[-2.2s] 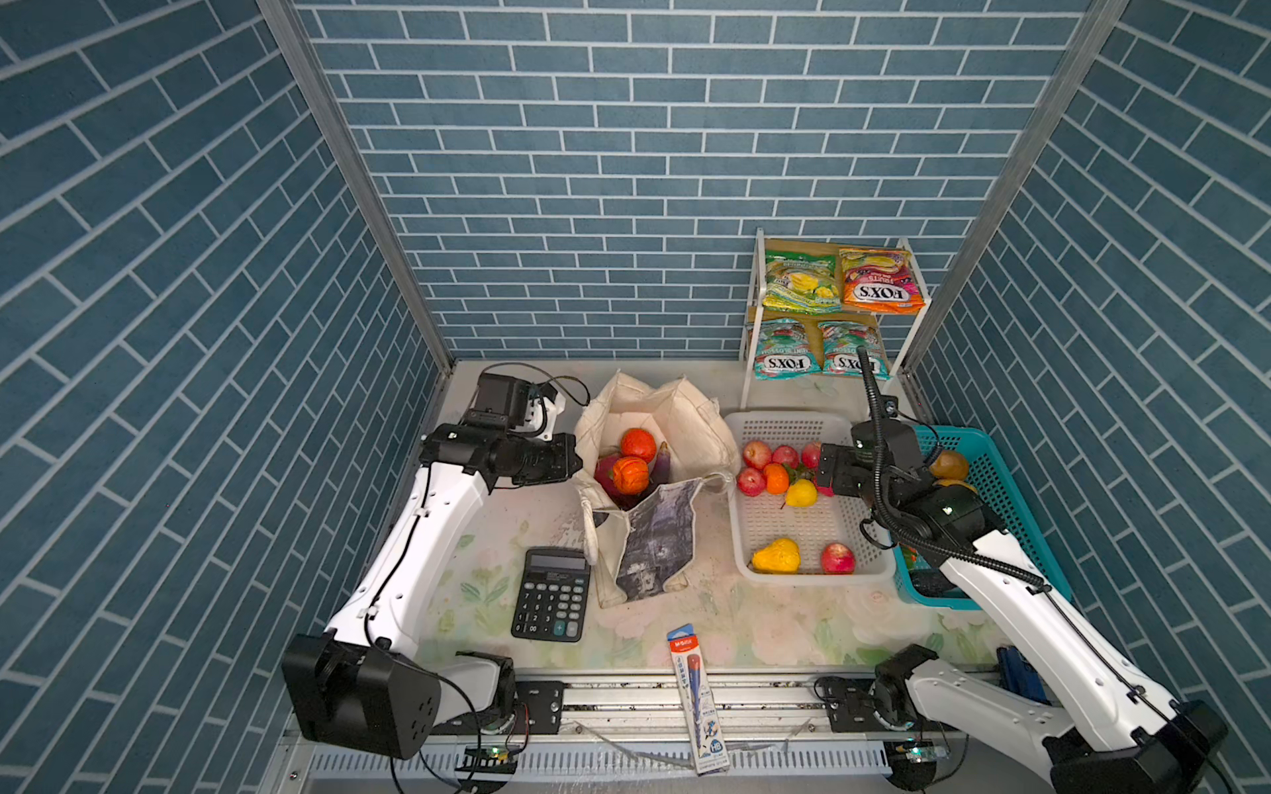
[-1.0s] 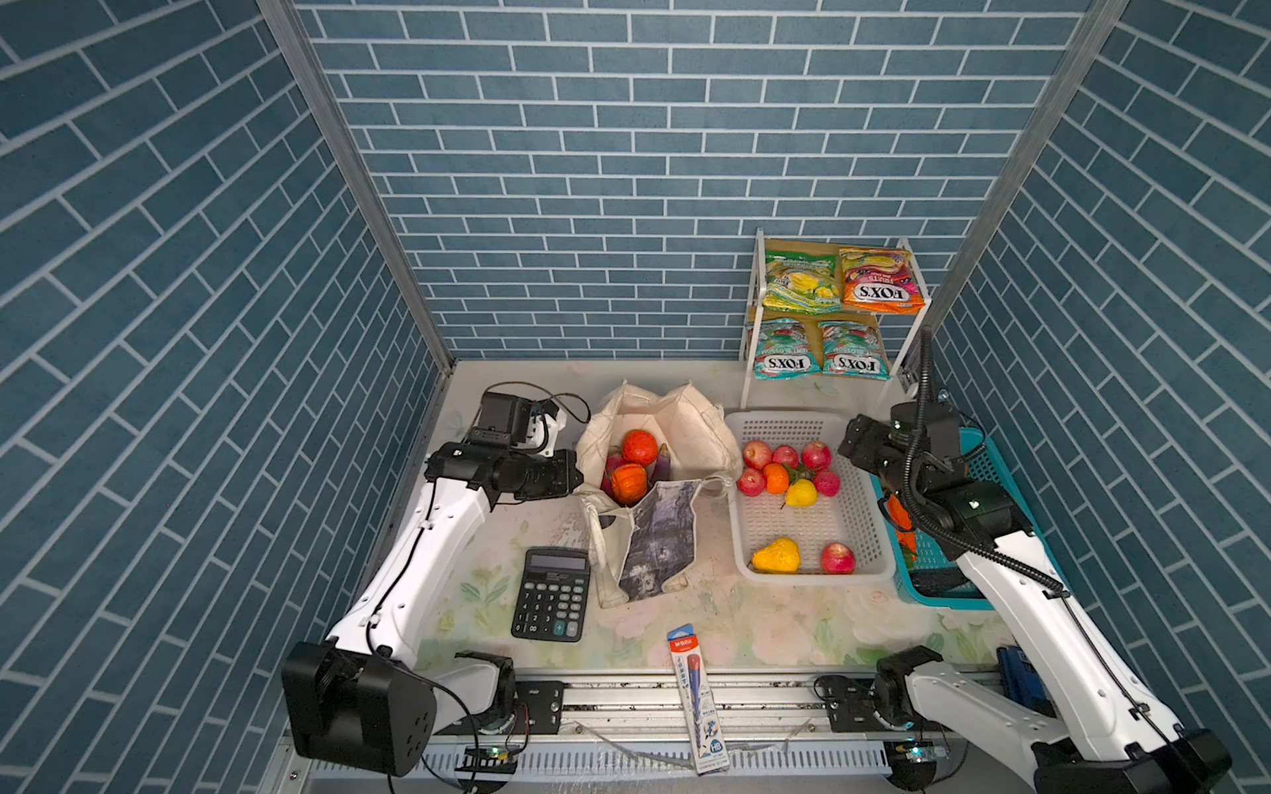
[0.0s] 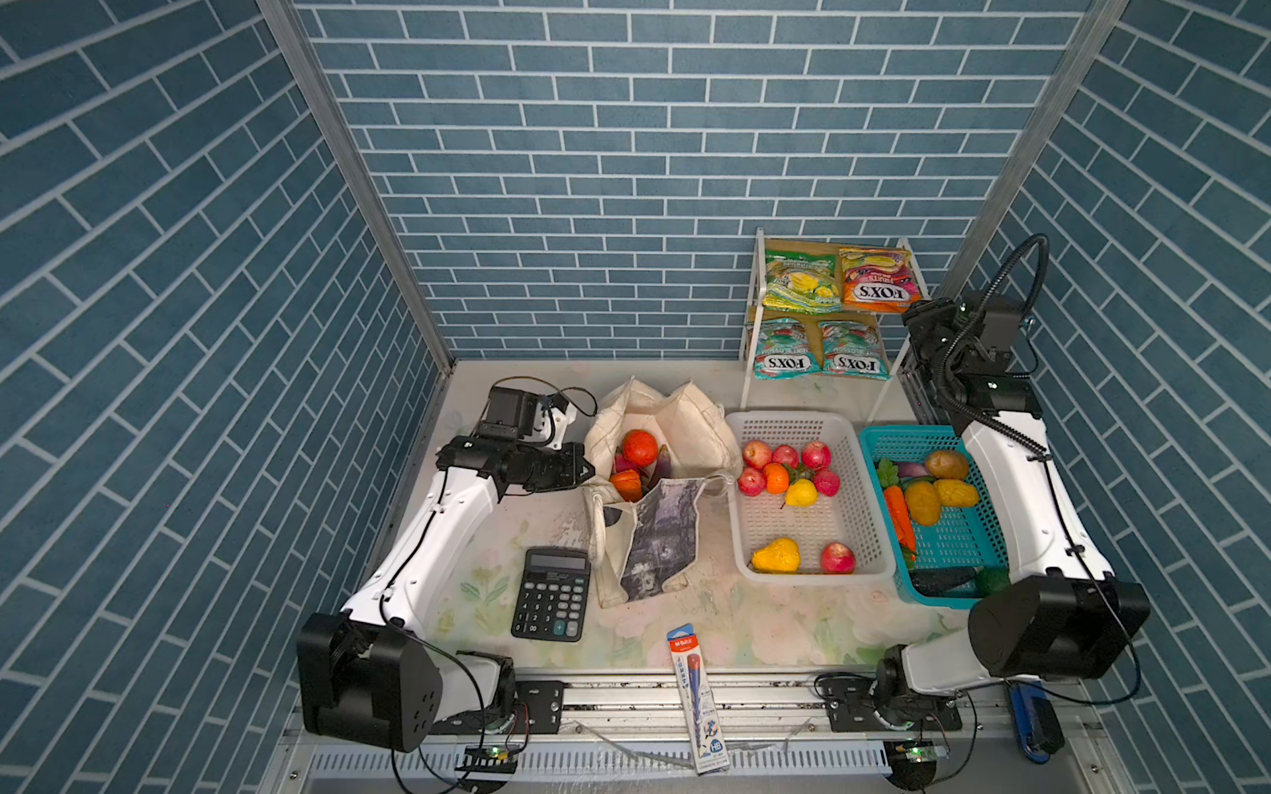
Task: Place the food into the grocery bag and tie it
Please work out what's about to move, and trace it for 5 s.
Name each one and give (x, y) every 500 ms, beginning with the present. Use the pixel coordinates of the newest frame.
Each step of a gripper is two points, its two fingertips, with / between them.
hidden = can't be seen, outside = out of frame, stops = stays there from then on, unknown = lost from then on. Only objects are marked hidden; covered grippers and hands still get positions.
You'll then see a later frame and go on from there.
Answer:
orange Fox's candy packet: (880, 282) (880, 282) (880, 282) (881, 281) (881, 280) (909, 288) (945, 319) (840, 387) (691, 431) (662, 438) (639, 443)
left gripper: (596, 468)/(596, 474) (594, 467)/(594, 473) (592, 466)/(592, 472) (591, 466)/(591, 472) (590, 466)/(590, 472) (591, 466)/(591, 472) (591, 467)/(591, 473) (582, 470)/(582, 476) (564, 474)/(564, 480) stops
right gripper: (910, 304)/(904, 320) (907, 297)/(904, 313) (906, 292)/(904, 307) (908, 291)/(907, 304) (910, 290)/(910, 300) (938, 284)/(938, 292) (970, 285)/(970, 293) (851, 345)/(851, 353) (689, 395)/(689, 401) (658, 404)/(658, 410) (632, 408)/(632, 414)

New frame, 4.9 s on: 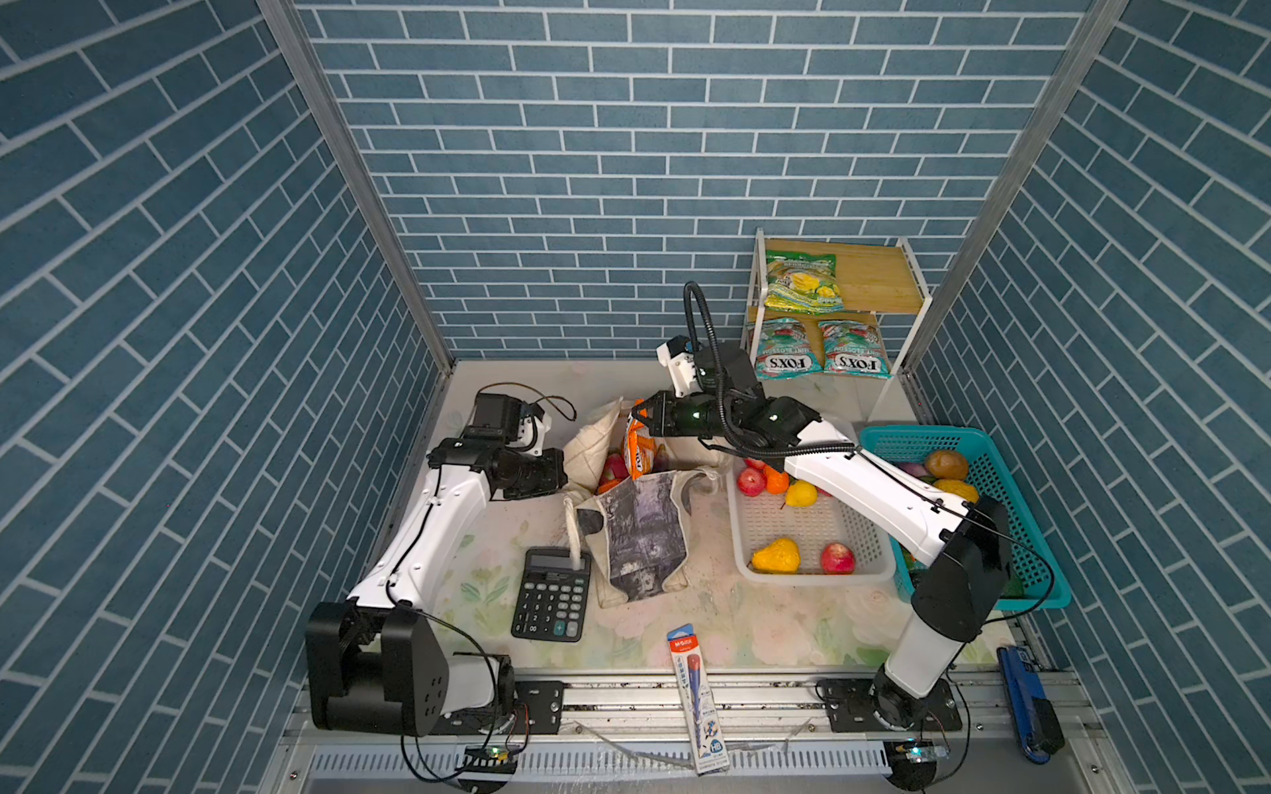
right gripper: (633, 411)/(633, 417) (628, 399)/(628, 405) (621, 408)/(621, 414) (618, 422)/(621, 433) (645, 401)/(653, 419) (711, 380)/(719, 403) (799, 351)/(801, 376) (865, 306)/(860, 333) (860, 279)/(858, 302) (849, 263)/(850, 283) (834, 267)/(839, 286)

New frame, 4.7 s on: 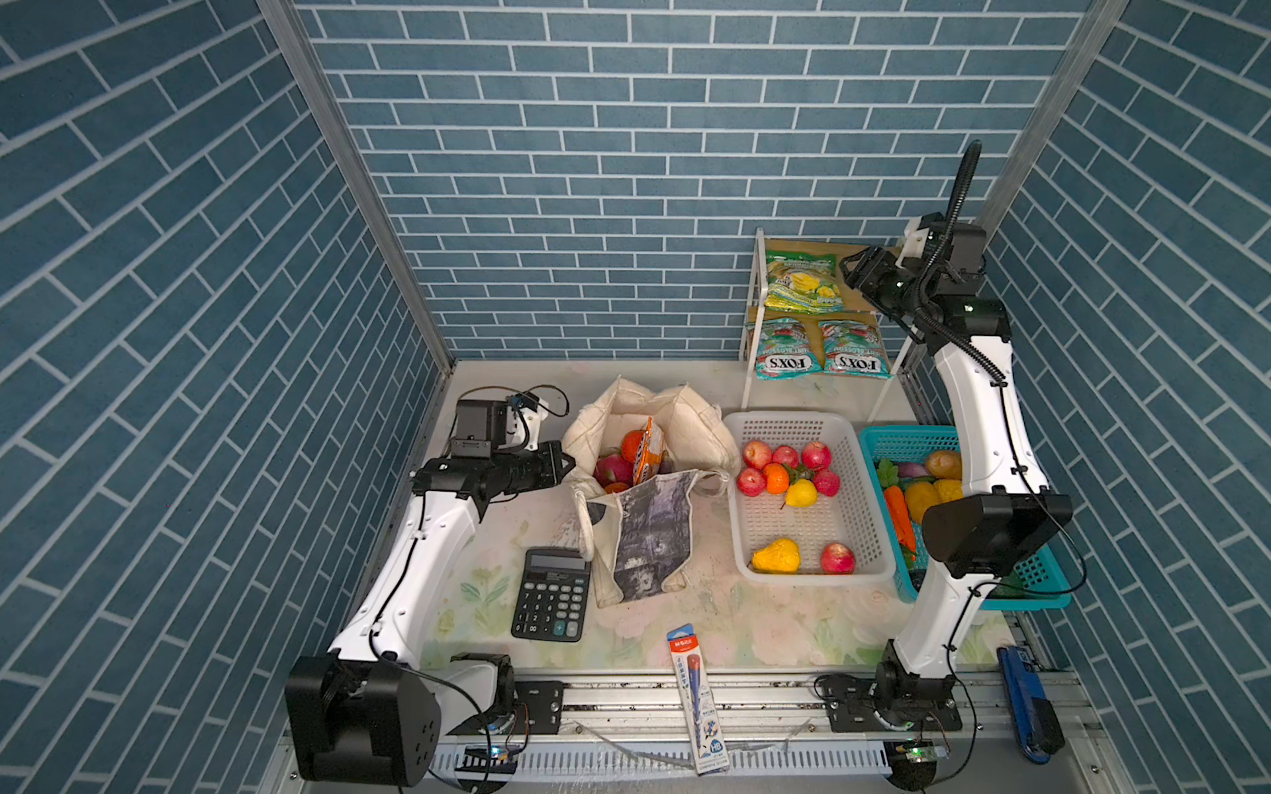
green and yellow candy packet: (802, 282) (802, 282) (802, 282) (802, 282) (802, 282) (818, 285) (828, 290) (773, 339) (718, 379) (691, 413) (679, 429)
right gripper: (844, 260)/(846, 280) (828, 271)/(835, 289) (823, 275)/(831, 292) (825, 279)/(830, 289) (828, 283)/(830, 288) (841, 275)/(843, 281) (850, 268)/(852, 274) (785, 310)/(787, 316) (723, 349)/(725, 355) (697, 381)/(699, 387) (681, 402)/(683, 408)

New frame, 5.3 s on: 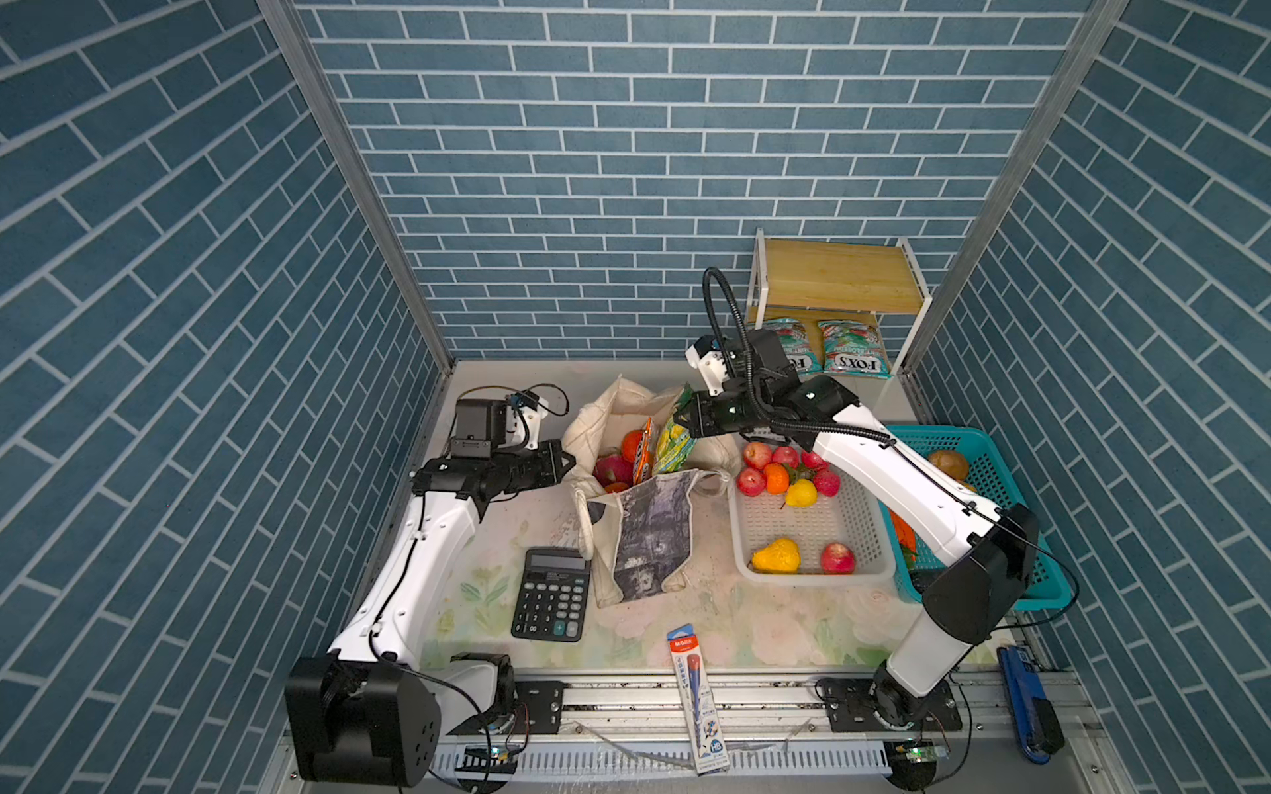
right gripper: (673, 413)/(675, 419) (664, 427)/(666, 433) (659, 430)/(662, 443) (696, 403)/(703, 424) (755, 365)/(765, 389) (829, 380)/(825, 405) (823, 384)/(819, 405) (811, 376)/(811, 396) (799, 366)/(803, 385) (796, 363)/(800, 376) (800, 358)/(802, 364)

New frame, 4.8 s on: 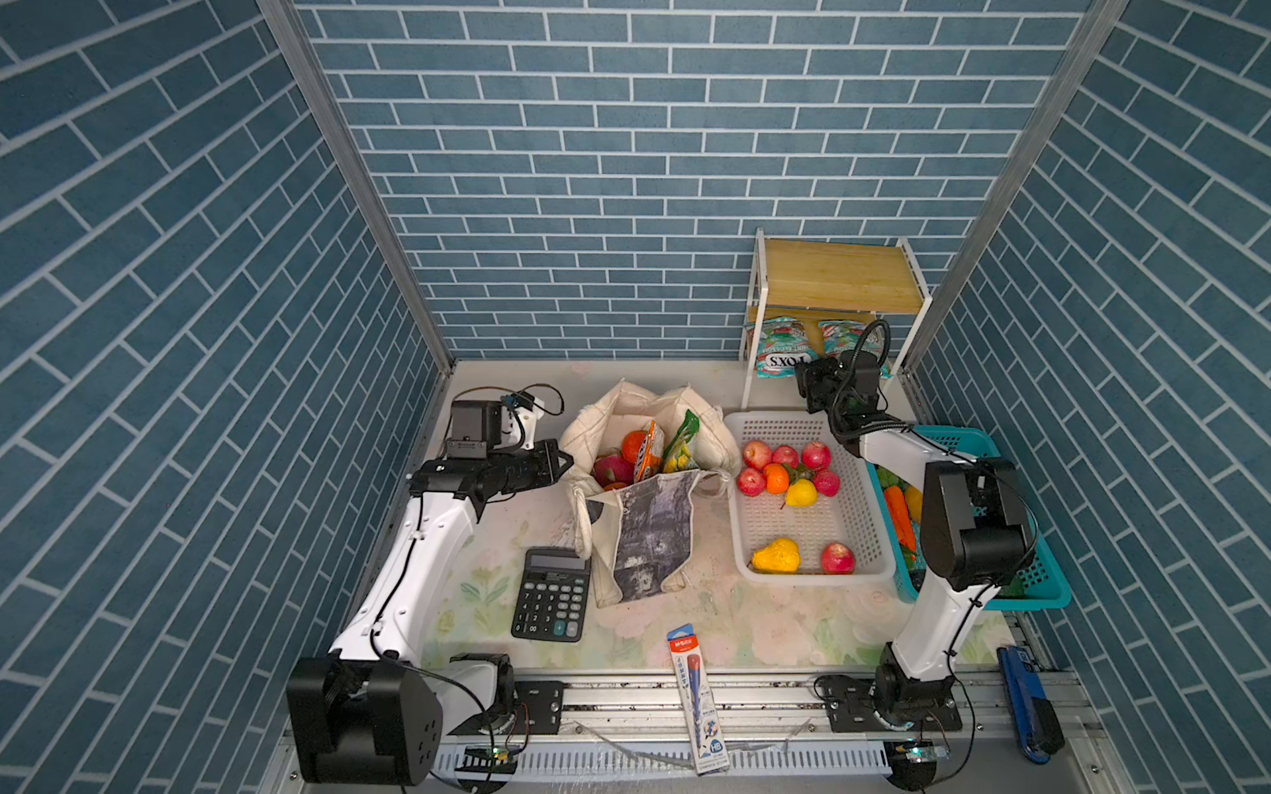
teal Fox's candy packet: (784, 347) (793, 347) (799, 349) (800, 357) (775, 351) (702, 391) (650, 405) (630, 416) (626, 437) (634, 443) (641, 447)
right gripper: (796, 365)/(798, 371) (804, 347)/(806, 353) (804, 342)/(806, 348) (801, 346)/(803, 352) (772, 338)/(774, 344) (699, 370)/(700, 376) (645, 385)/(645, 391) (624, 398)/(624, 404) (618, 419)/(618, 425) (629, 424)/(630, 433) (641, 413)/(645, 433)

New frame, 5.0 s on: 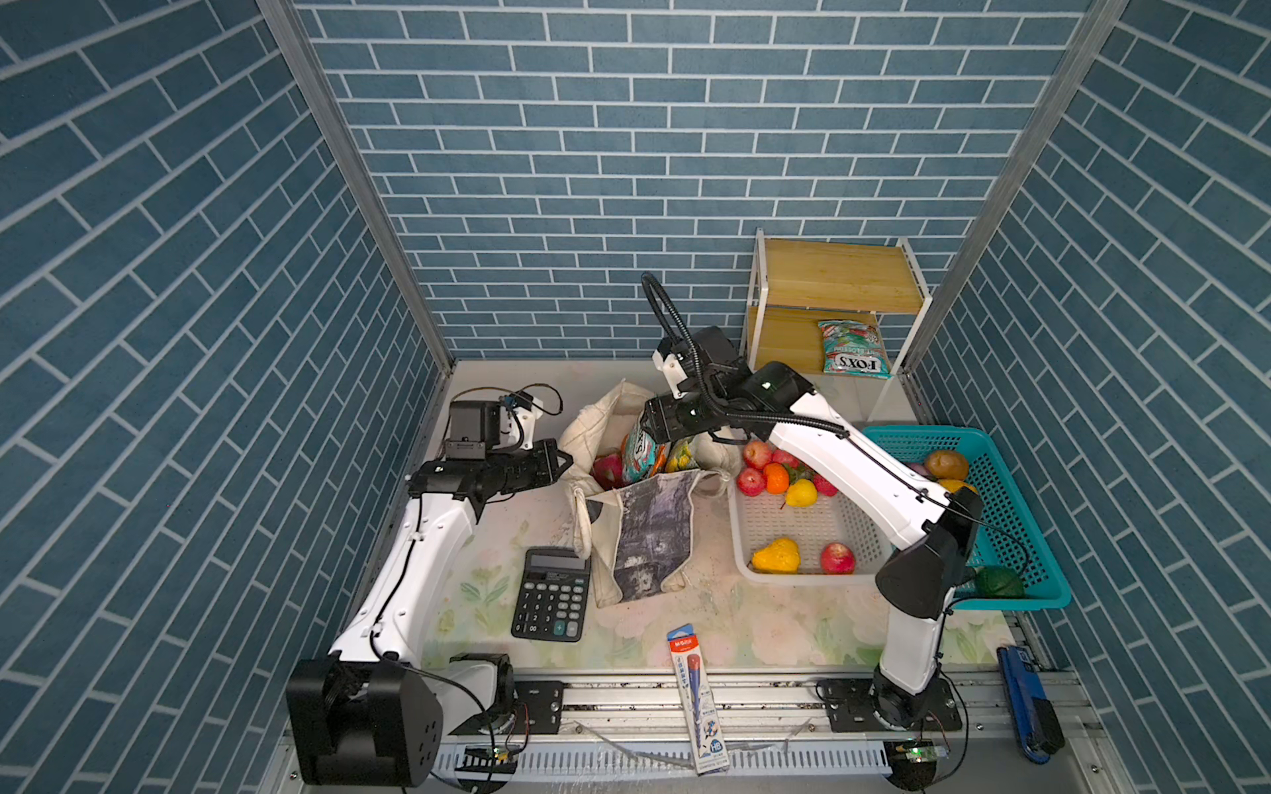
cream canvas tote bag: (645, 488) (645, 488) (645, 488) (645, 488) (645, 488) (643, 480) (635, 451) (642, 452) (643, 456) (636, 458) (631, 461)
green and yellow candy packet: (681, 447) (683, 447) (683, 447) (683, 447) (683, 447) (678, 448) (656, 452) (660, 451) (668, 449) stops
teal Fox's candy packet: (641, 447) (641, 443) (641, 443) (641, 443) (641, 443) (633, 442) (602, 441) (610, 446) (615, 448) (611, 449) (603, 452)
left gripper: (574, 459)/(574, 464) (574, 459)/(574, 464) (574, 459)/(574, 464) (574, 459)/(574, 464) (574, 459)/(574, 464) (574, 451)/(574, 457) (576, 423)/(576, 429) (591, 419)/(591, 425) (592, 421)/(592, 427) (588, 420)/(587, 433) (572, 424)/(568, 439)
right gripper: (641, 413)/(645, 433) (727, 384)/(728, 405) (750, 410)/(749, 429) (745, 428)/(742, 444) (729, 438)/(725, 451) (724, 437)/(724, 443) (697, 393)/(697, 399) (693, 391)/(693, 396) (695, 393)/(695, 399) stops

